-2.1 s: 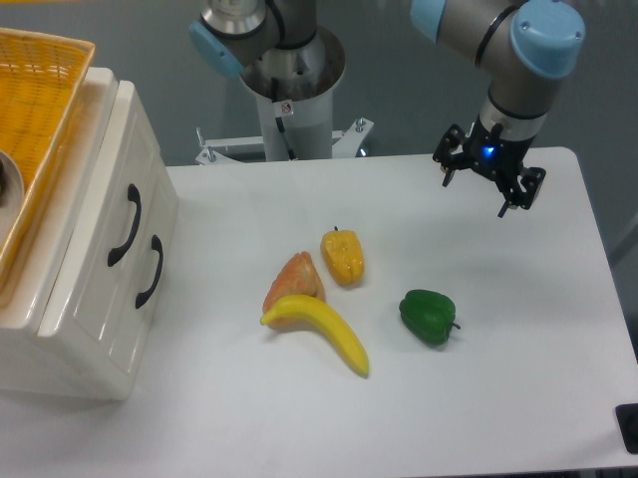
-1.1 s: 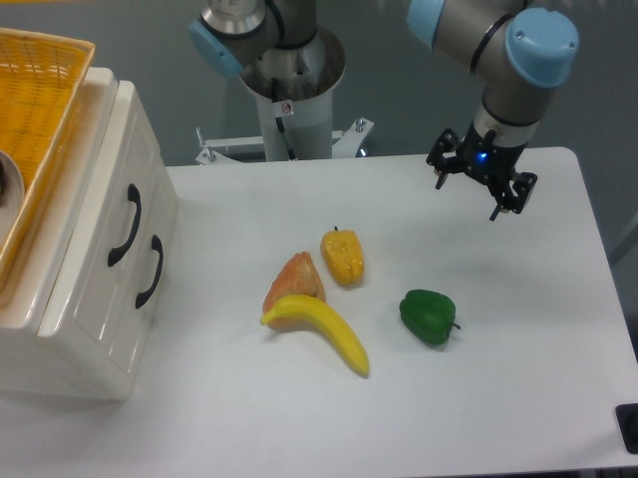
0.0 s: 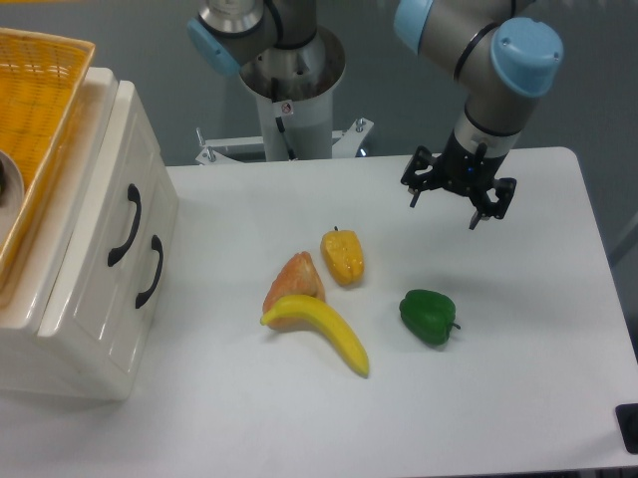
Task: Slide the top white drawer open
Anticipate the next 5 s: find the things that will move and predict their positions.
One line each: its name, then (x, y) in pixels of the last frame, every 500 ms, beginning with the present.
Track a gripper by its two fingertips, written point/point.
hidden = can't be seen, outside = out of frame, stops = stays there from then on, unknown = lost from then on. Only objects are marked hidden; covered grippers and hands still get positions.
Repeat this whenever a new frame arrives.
gripper: (468, 224)/(414, 203) (441, 233)/(385, 219) (397, 240)/(341, 230) (343, 250)/(287, 238) (285, 252)/(229, 240) (256, 250)/(199, 237) (236, 250)/(179, 236) (217, 248)/(160, 233) (212, 248)/(154, 232) (203, 247)/(144, 230) (194, 243)/(136, 225)

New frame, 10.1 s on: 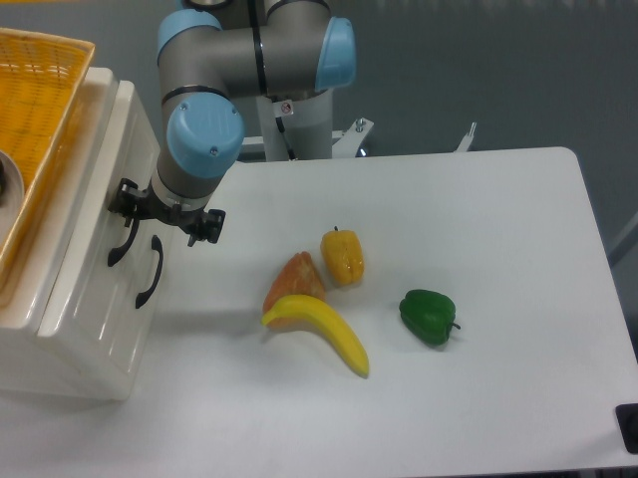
top white drawer: (98, 219) (99, 219) (102, 220) (105, 221) (109, 222) (114, 223) (115, 224) (116, 224) (117, 224) (120, 225) (125, 226)
gripper: (189, 240)/(131, 222) (192, 240)/(135, 223) (197, 242)/(139, 225) (203, 244)/(145, 228) (213, 246)/(155, 231) (226, 248)/(168, 235) (228, 251)/(170, 237) (229, 251)/(172, 236) (232, 254)/(175, 239) (238, 255)/(181, 240) (248, 257)/(191, 241)

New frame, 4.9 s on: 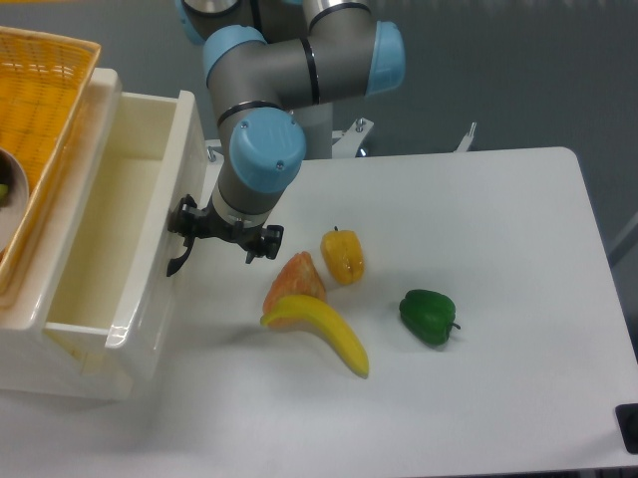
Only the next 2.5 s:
gripper: (246, 257)/(189, 242) (254, 258)/(197, 242) (262, 259)/(205, 244) (268, 261)/(211, 246) (277, 261)/(220, 246) (292, 263)/(234, 249)

